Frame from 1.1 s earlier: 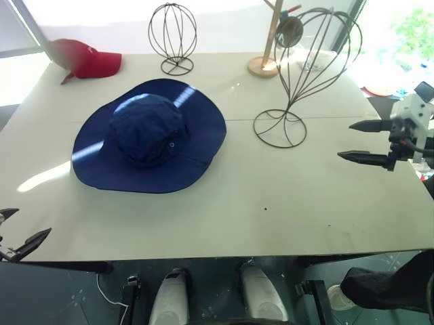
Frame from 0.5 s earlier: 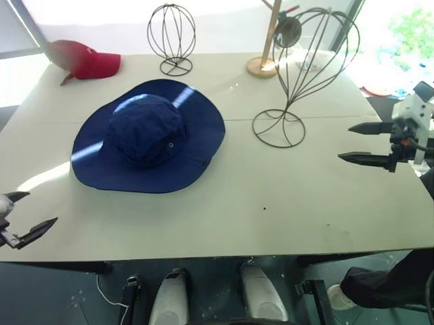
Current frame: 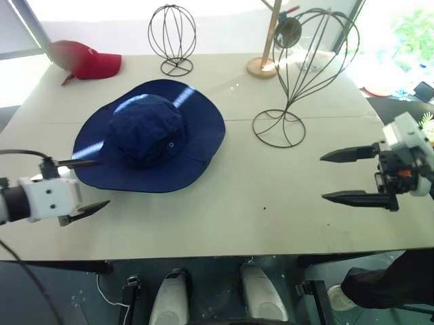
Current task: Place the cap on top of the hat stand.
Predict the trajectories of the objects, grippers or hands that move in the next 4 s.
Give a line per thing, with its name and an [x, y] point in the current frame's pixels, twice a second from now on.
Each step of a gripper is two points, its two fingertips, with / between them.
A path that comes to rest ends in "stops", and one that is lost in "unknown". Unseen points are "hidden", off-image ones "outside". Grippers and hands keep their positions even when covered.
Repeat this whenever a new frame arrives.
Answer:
blue wide-brimmed hat: [149, 136] [154, 135] [163, 114] [175, 88] [205, 42] hidden [356, 15] [330, 69] [327, 84]
left gripper: [100, 162]/[111, 200] [136, 166]/[141, 197] [150, 134]/[154, 154] [160, 99]/[164, 107] [219, 35]/[220, 39] outside [356, 15]/[358, 19] [311, 74]/[312, 78] [295, 110]/[296, 114]
right gripper: [319, 159]/[321, 196] [315, 161]/[313, 198] [325, 147]/[319, 184] [340, 131]/[328, 167] [371, 120]/[353, 156] [406, 115]/[385, 152] [430, 115]/[404, 152] outside outside

